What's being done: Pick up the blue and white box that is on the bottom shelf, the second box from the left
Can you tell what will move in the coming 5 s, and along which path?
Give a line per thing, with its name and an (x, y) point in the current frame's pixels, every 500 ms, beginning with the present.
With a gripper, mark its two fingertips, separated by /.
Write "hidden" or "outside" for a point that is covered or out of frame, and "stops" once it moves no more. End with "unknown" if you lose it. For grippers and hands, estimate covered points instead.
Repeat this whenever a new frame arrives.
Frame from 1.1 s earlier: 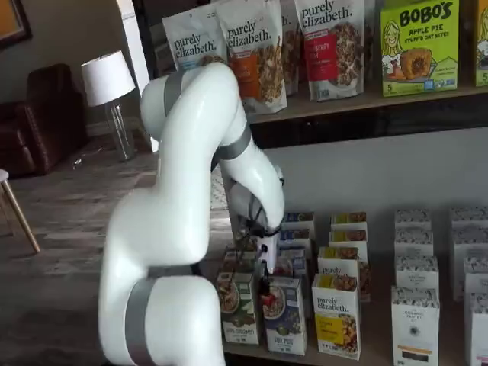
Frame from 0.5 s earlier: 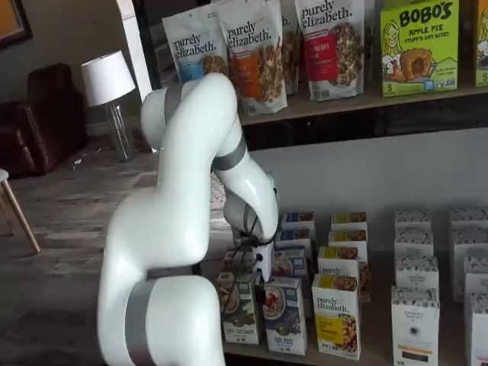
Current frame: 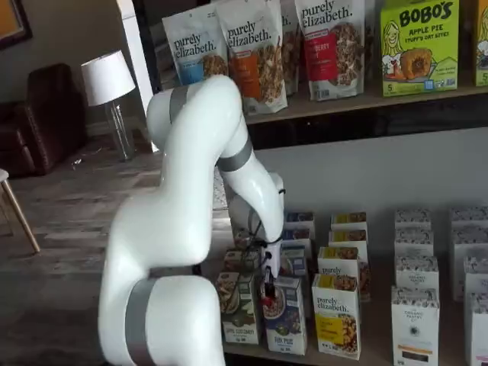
gripper: (269, 294)/(275, 268) (277, 292)/(282, 267) (280, 294)/(285, 271) (278, 301)/(283, 278) (276, 304)/(280, 282) (274, 304)/(279, 282) (274, 304)/(279, 282) (275, 303)/(279, 286) (276, 302)/(279, 288) (276, 302)/(279, 290) (276, 305)/(279, 293)

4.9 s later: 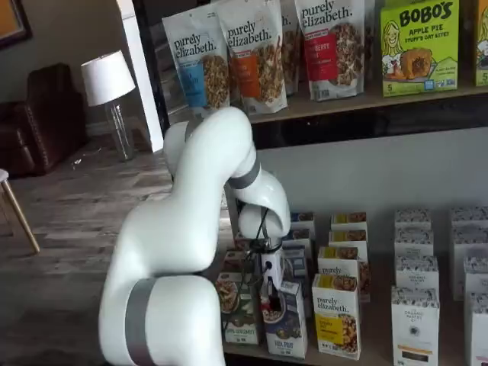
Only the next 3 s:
blue and white Flax Plus box: (284, 319) (281, 323) (277, 330) (270, 332) (261, 322) (254, 302) (247, 282)
gripper: (276, 305)/(279, 292) (273, 308)/(276, 296) (268, 316)/(271, 302) (262, 319)/(265, 305) (251, 314)/(255, 299) (243, 300)/(248, 286) (235, 267)/(240, 254)

